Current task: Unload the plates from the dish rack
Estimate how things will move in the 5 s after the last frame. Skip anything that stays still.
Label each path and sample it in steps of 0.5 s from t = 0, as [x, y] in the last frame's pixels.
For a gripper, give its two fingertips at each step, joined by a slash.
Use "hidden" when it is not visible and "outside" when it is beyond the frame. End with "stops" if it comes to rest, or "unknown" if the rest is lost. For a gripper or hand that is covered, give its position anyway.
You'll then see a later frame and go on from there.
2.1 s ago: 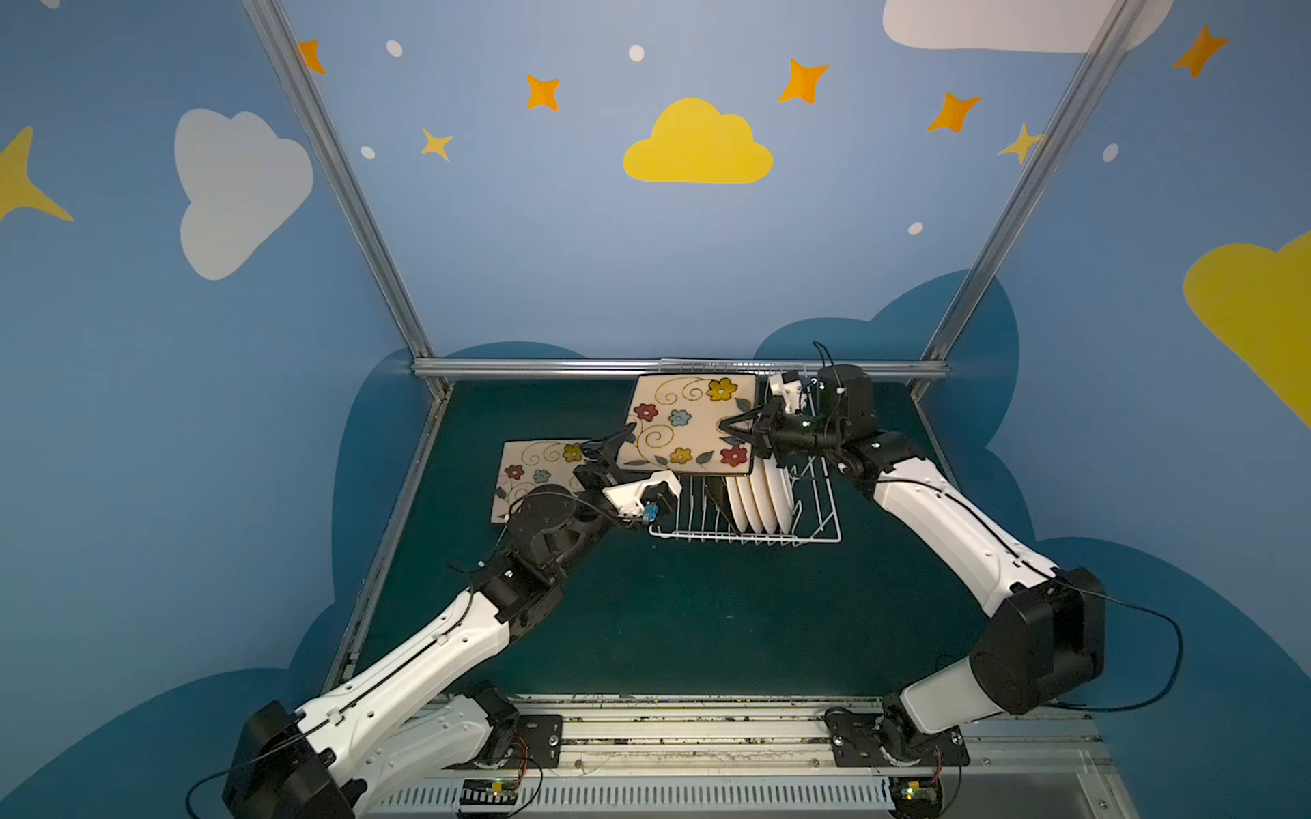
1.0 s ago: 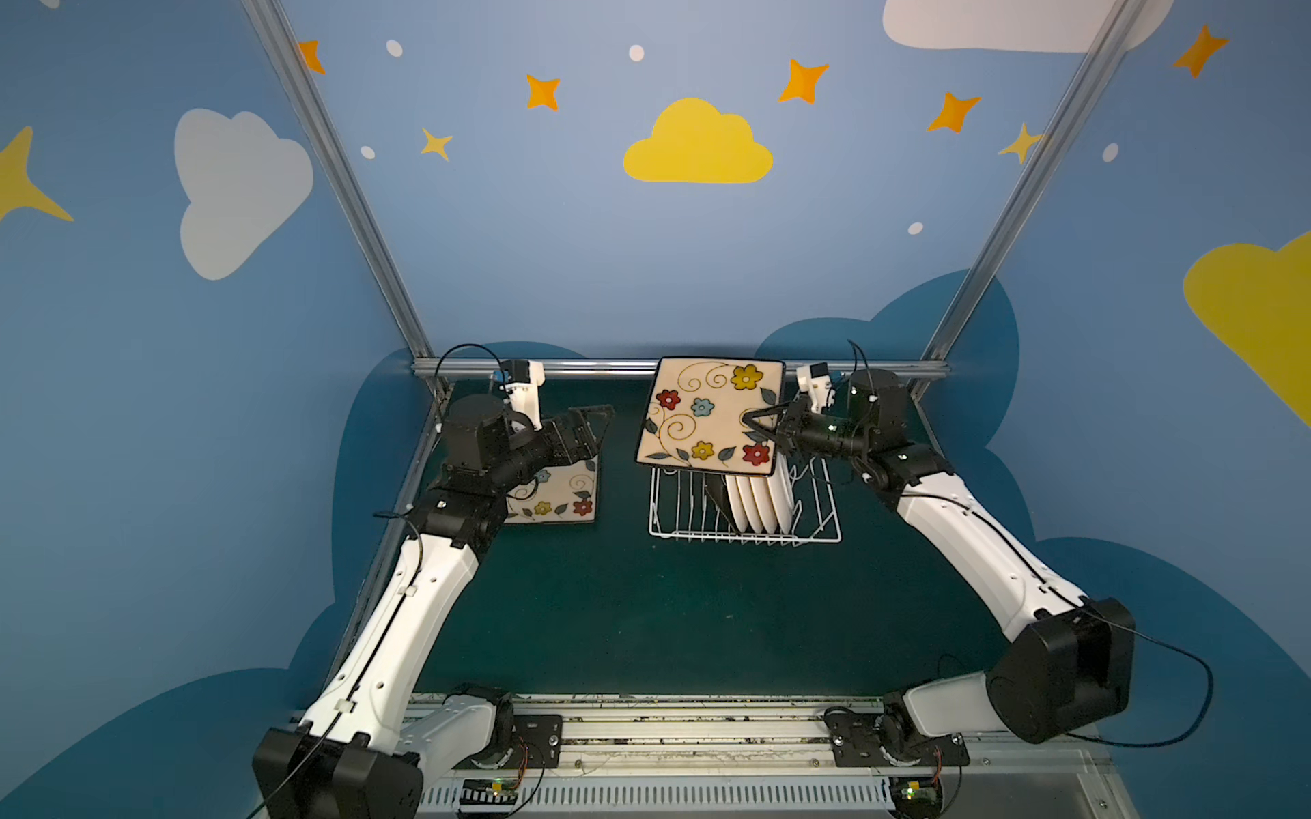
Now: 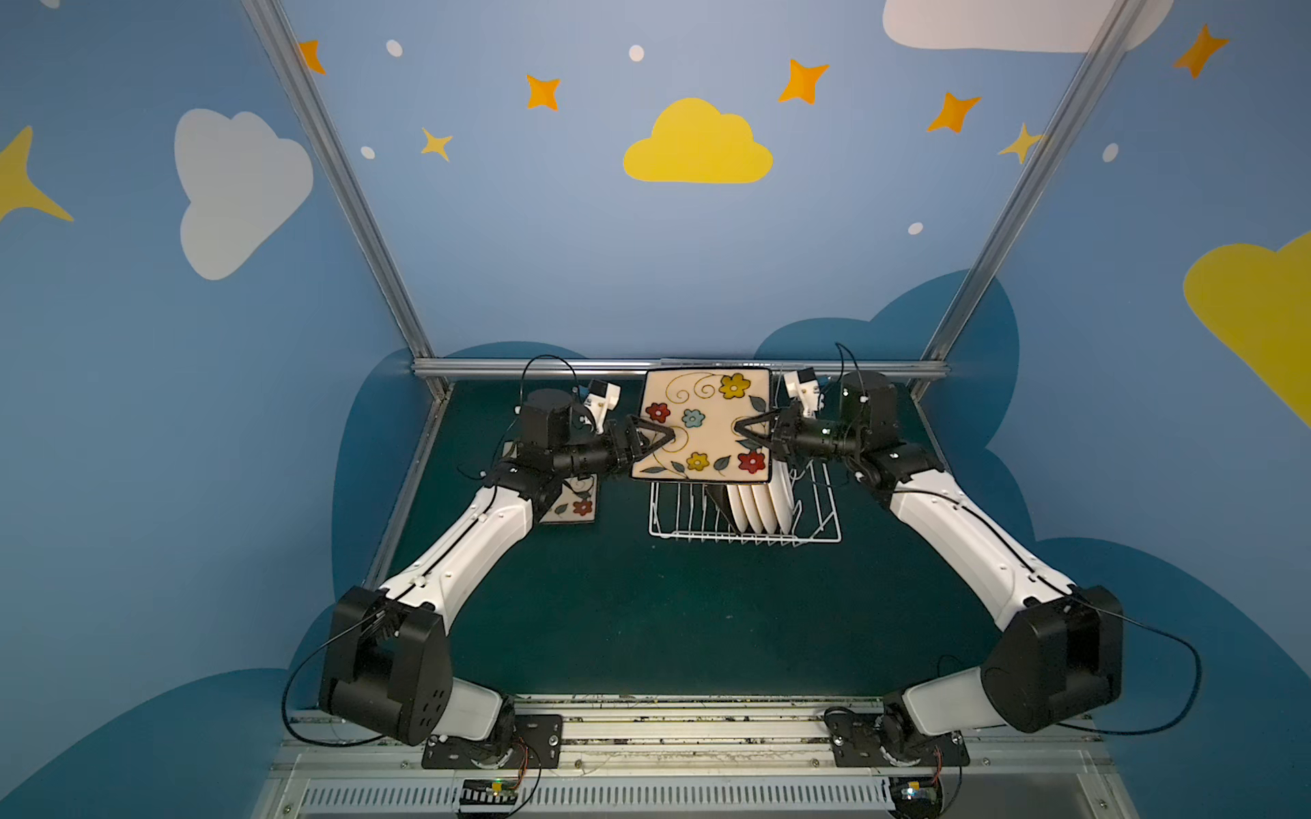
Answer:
square floral plate: [703, 424] [702, 427] [702, 426] [703, 425] [680, 425] [629, 416] [578, 407] [550, 439] [543, 457] stops
left gripper: [674, 432]/[670, 442] [673, 437]/[669, 444] [672, 439]/[668, 445] [671, 437]/[667, 443] [650, 434]/[646, 441] [601, 425]/[598, 431] [551, 416]/[549, 422] [523, 443]/[521, 450] [518, 458]/[516, 464] stops
right gripper: [733, 426]/[737, 432] [732, 428]/[736, 434] [730, 426]/[735, 433] [727, 421]/[733, 434] [722, 422]/[730, 445] [720, 440]/[728, 463] [717, 457]/[725, 481] [701, 474]/[711, 495] [691, 479]/[701, 498] stops

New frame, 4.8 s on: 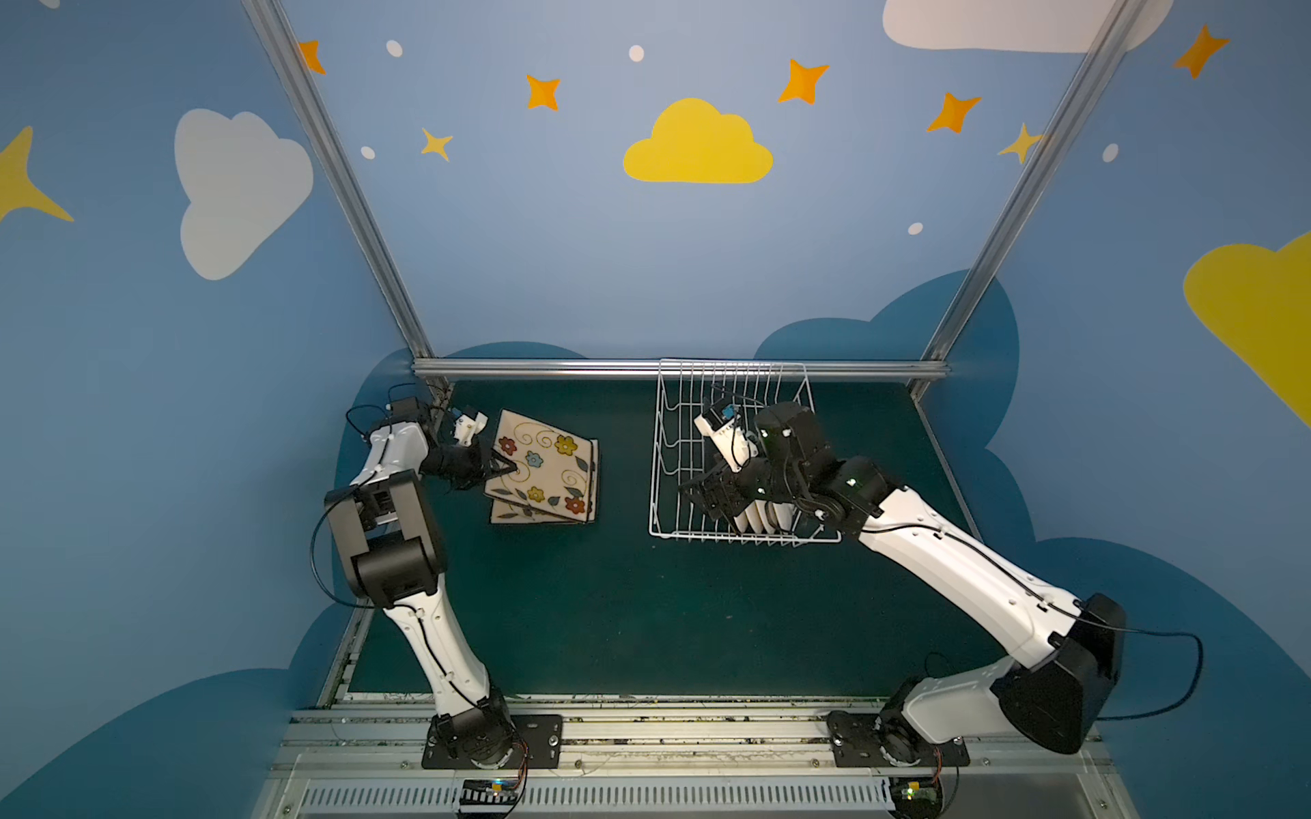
left gripper: [516, 465]/[514, 471] [516, 465]/[514, 471] [516, 479]/[514, 485] [512, 482]/[510, 490] [513, 477]/[509, 489] [516, 458]/[511, 473] [520, 428]/[516, 441] [537, 405]/[533, 424] [605, 435]/[597, 457] [680, 448]/[674, 469] [719, 444]/[713, 463]
right gripper: [686, 483]/[696, 502] [686, 481]/[696, 502] [686, 481]/[696, 502] [686, 481]/[696, 502] [686, 481]/[696, 502] [687, 480]/[697, 500] [692, 477]/[702, 498] [711, 475]/[719, 498] [727, 487]/[735, 510] [748, 487]/[752, 510] [764, 487]/[768, 512]

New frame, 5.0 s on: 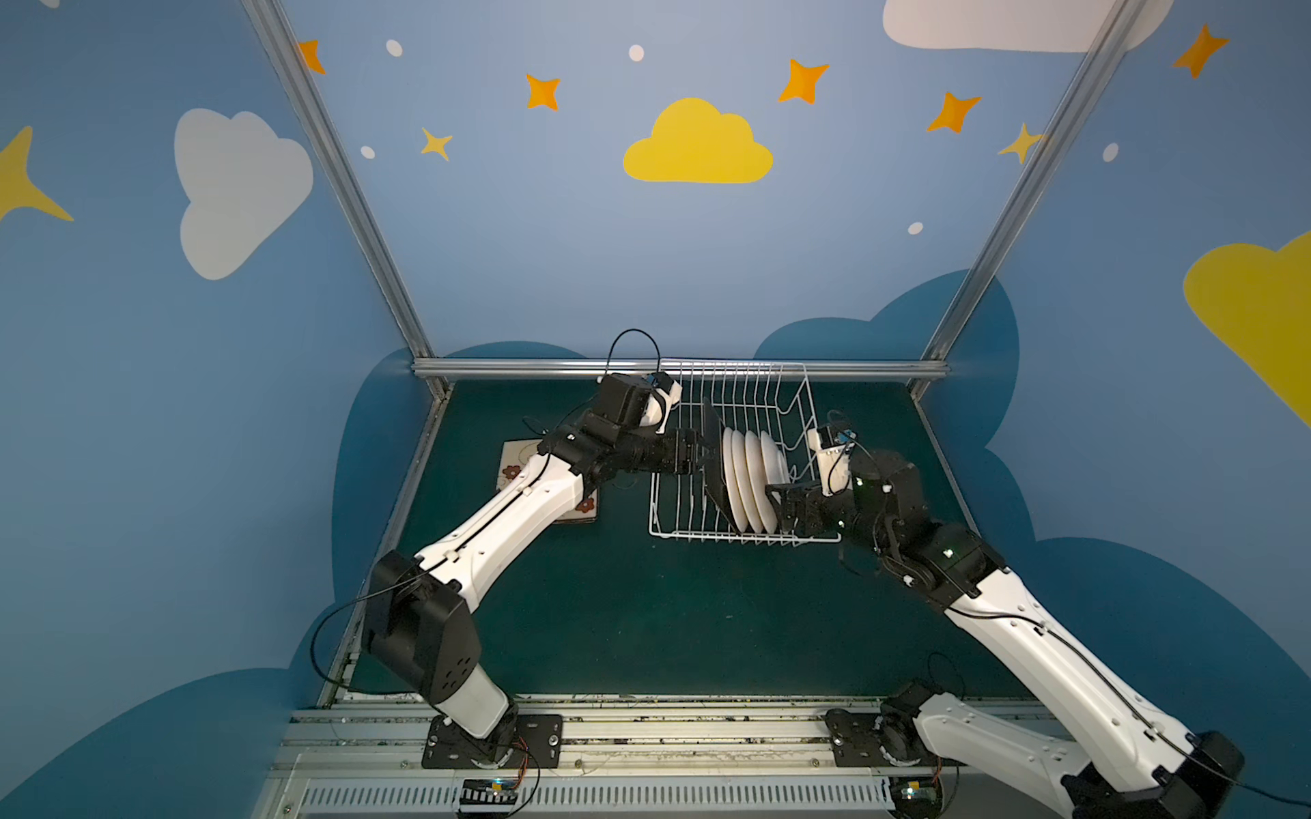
square black plate: [713, 467] [713, 467] [713, 467] [713, 467] [714, 467] [715, 467] [712, 466] [706, 463] [700, 459] [689, 453] [684, 444]
left gripper: [719, 444]/[713, 463] [721, 450]/[711, 467] [723, 453]/[711, 467] [721, 457]/[711, 467] [719, 458]/[710, 466] [718, 458]/[709, 465] [713, 460]/[705, 465] [705, 459]/[697, 463] [696, 456]/[688, 459] [683, 452]/[675, 454] [679, 447]/[670, 449]

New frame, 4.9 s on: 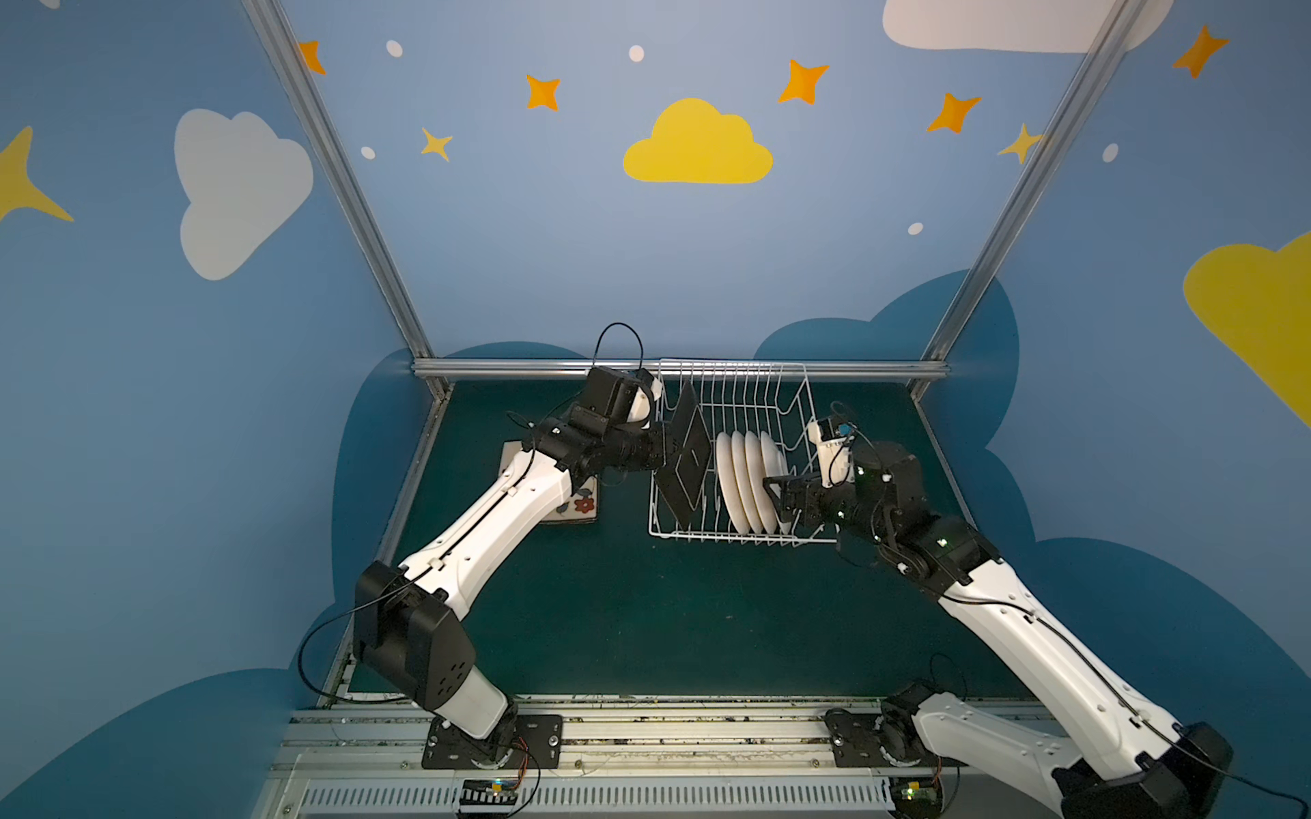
square black plate: [684, 450] [684, 428] [694, 429] [700, 431] [700, 435] [706, 442] [715, 446] [718, 446] [722, 443] [734, 438] [736, 437]
left gripper: [680, 450]/[672, 452] [674, 438]/[666, 438] [682, 443]/[675, 439] [682, 450]/[678, 448] [678, 460]/[677, 465] [684, 472]/[685, 478] [692, 481]/[693, 486] [695, 484]/[696, 489] [679, 456]/[705, 492] [636, 440]/[692, 499] [622, 412]/[680, 471]
right gripper: [762, 479]/[766, 504] [760, 467]/[764, 491] [779, 446]/[781, 471] [789, 425]/[790, 450] [778, 416]/[780, 439] [760, 427]/[765, 446] [750, 439]/[756, 455] [750, 444]/[755, 455] [759, 441]/[763, 448] [774, 437]/[778, 443] [778, 437]/[782, 444]

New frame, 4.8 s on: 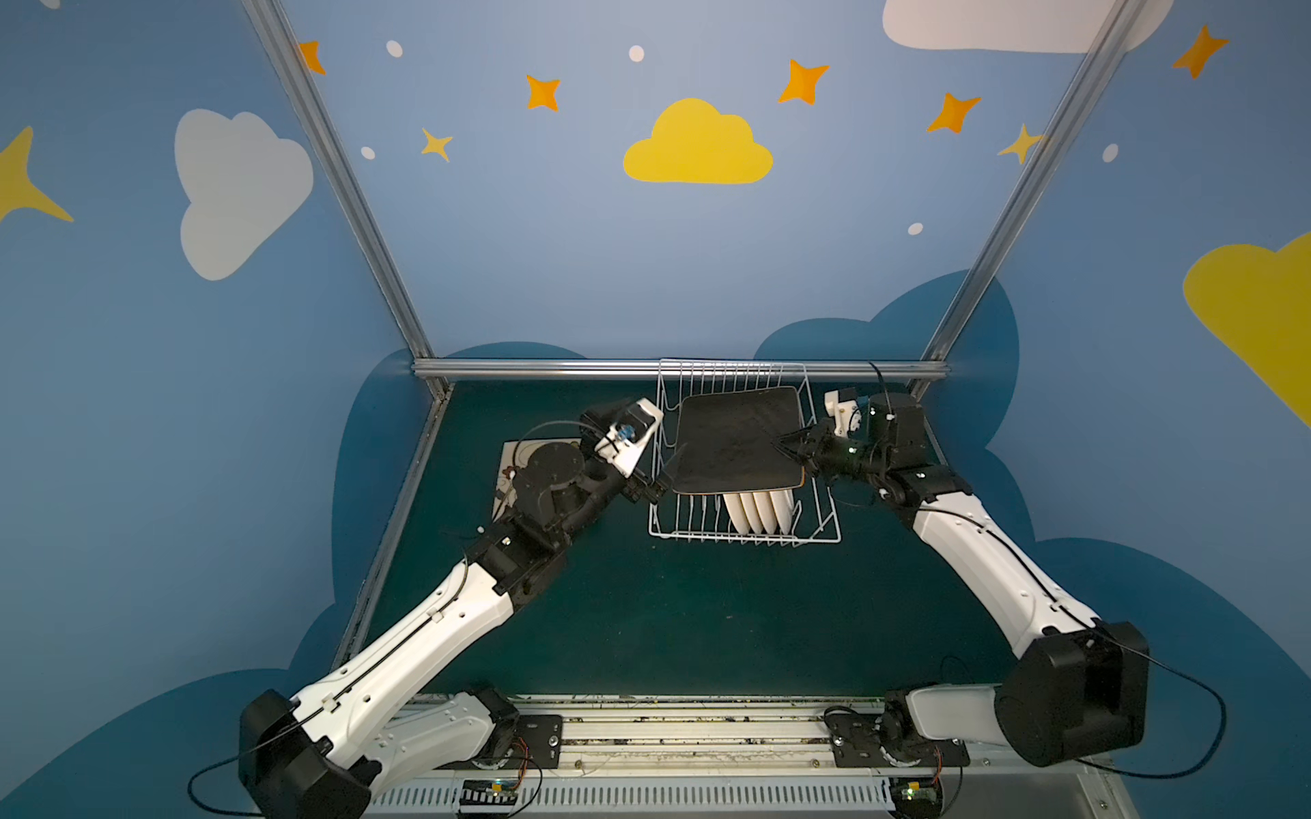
square black plate: [735, 438] [736, 436] [737, 435] [736, 434] [731, 436] [725, 438] [723, 437] [724, 434] [725, 434] [725, 438] [684, 428]
left gripper: [608, 407]/[680, 475] [643, 418]/[680, 465] [677, 429]/[680, 455] [697, 438]/[692, 456] [700, 445]/[695, 458] [699, 450]/[695, 459] [699, 449]/[695, 458] [699, 446]/[694, 454] [699, 448]/[694, 455] [699, 454]/[694, 460] [658, 443]/[655, 450]
right gripper: [778, 438]/[783, 444] [778, 436]/[782, 443] [777, 435]/[781, 442] [775, 436]/[779, 442] [770, 438]/[774, 444] [764, 440]/[768, 446] [763, 437]/[767, 445] [762, 434]/[767, 444] [758, 429]/[765, 445] [754, 424]/[762, 446] [743, 437]/[751, 458]

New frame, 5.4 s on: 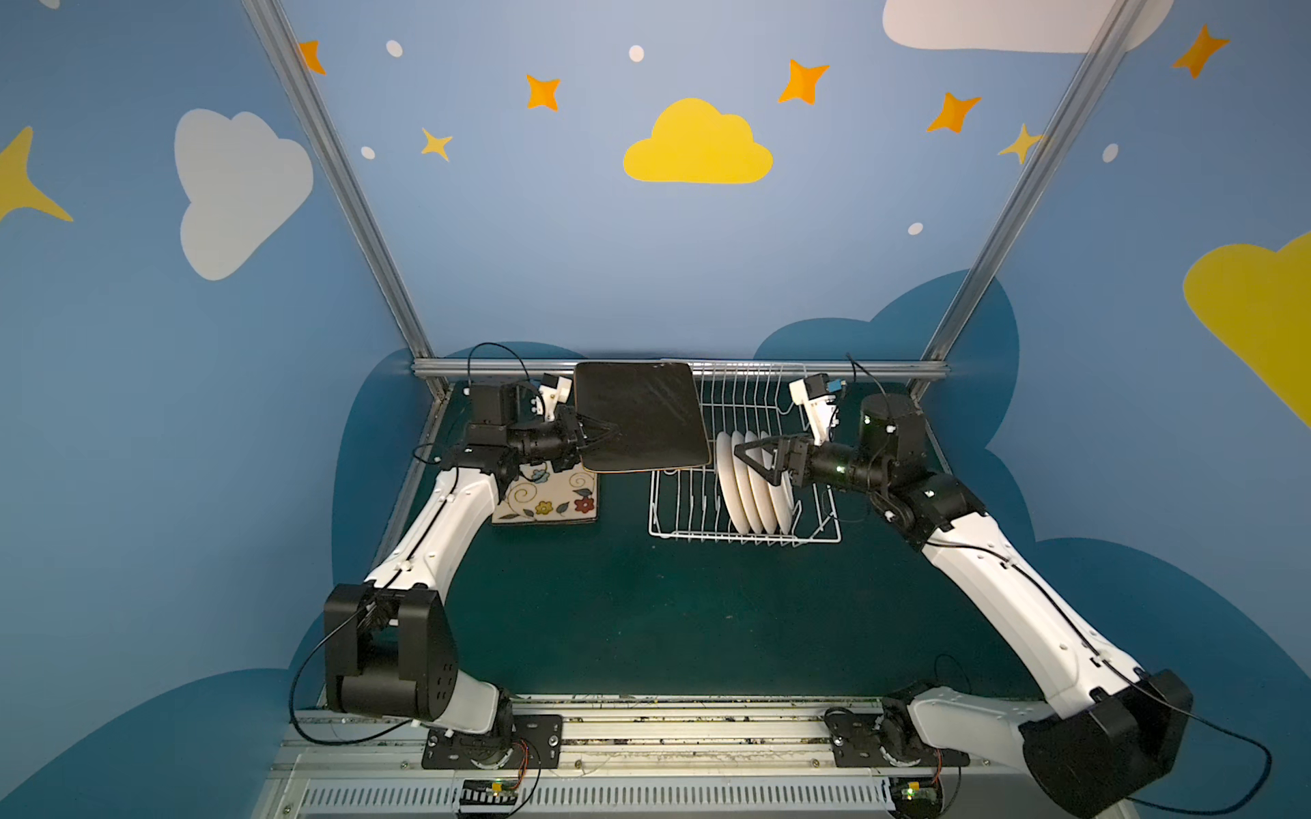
square black plate: [639, 416] [576, 414] [547, 433] [542, 454] [544, 462] [542, 466] [541, 472] stops
left gripper: [612, 430]/[610, 438] [549, 430]/[547, 439] [522, 447]/[520, 455] [522, 464]/[519, 470] [526, 470]/[521, 476] [524, 473]/[519, 479] [520, 482]/[516, 488] [518, 484]/[514, 493] [516, 471]/[512, 482] [515, 457]/[510, 471] [539, 436]/[535, 452]
right gripper: [733, 448]/[742, 469] [703, 478]/[714, 498] [684, 499]/[696, 515] [677, 491]/[690, 509] [674, 489]/[687, 508] [674, 489]/[686, 508] [674, 490]/[686, 508] [674, 493]/[686, 510] [673, 493]/[685, 510] [672, 493]/[684, 510] [684, 490]/[695, 511]

